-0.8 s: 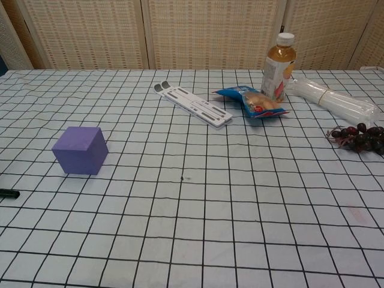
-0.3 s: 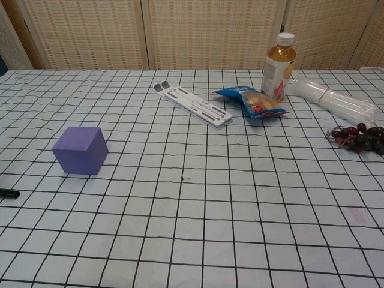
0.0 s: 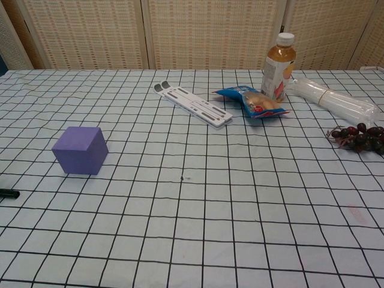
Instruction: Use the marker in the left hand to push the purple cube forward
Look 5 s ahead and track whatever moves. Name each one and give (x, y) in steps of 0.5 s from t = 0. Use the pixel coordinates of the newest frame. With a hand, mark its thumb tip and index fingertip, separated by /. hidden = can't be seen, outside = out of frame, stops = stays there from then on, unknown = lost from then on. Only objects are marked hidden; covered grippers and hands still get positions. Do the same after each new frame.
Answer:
purple cube: (80, 150) (80, 150) (80, 150) (80, 150) (80, 150) (80, 150) (84, 150) (91, 147) (107, 144) (123, 143) (149, 144)
green marker with black cap: (8, 193) (8, 193) (9, 191) (10, 186) (9, 177) (8, 158) (20, 152) (35, 145) (53, 140) (70, 140) (99, 143)
left robot hand: outside (0, 203)/(16, 173) outside outside outside outside outside (33, 151)/(44, 139) (51, 146)/(61, 134) (68, 146)/(78, 134) (93, 148)/(103, 137)

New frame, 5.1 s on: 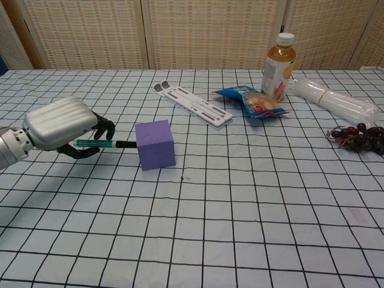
purple cube: (155, 144) (175, 140) (187, 135) (201, 132) (217, 132) (233, 131) stops
green marker with black cap: (105, 144) (125, 142) (140, 135) (154, 133) (171, 135) (187, 134) (186, 130) (97, 144) (77, 156) (65, 163) (65, 163)
left robot hand: (98, 149)/(109, 138) (119, 147)/(129, 136) (133, 141)/(142, 130) (147, 138)/(156, 128) (164, 140)/(172, 130) (179, 140)/(187, 129) (178, 137)/(185, 126) (92, 151)/(100, 139) (64, 168)/(88, 139) (47, 178)/(80, 139) outside

